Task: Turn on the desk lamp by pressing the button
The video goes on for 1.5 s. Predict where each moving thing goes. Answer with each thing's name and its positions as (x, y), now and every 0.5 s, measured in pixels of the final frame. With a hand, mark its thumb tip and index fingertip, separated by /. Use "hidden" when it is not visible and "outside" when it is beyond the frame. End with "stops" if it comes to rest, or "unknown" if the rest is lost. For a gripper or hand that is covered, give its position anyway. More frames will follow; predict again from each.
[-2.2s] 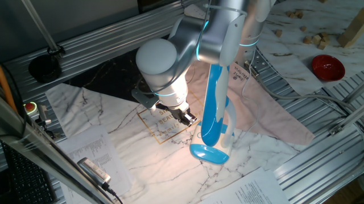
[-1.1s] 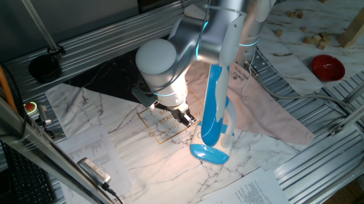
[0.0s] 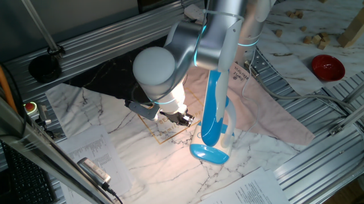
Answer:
human hand: outside outside (1, 185)/(16, 178) (1, 165)/(12, 158)

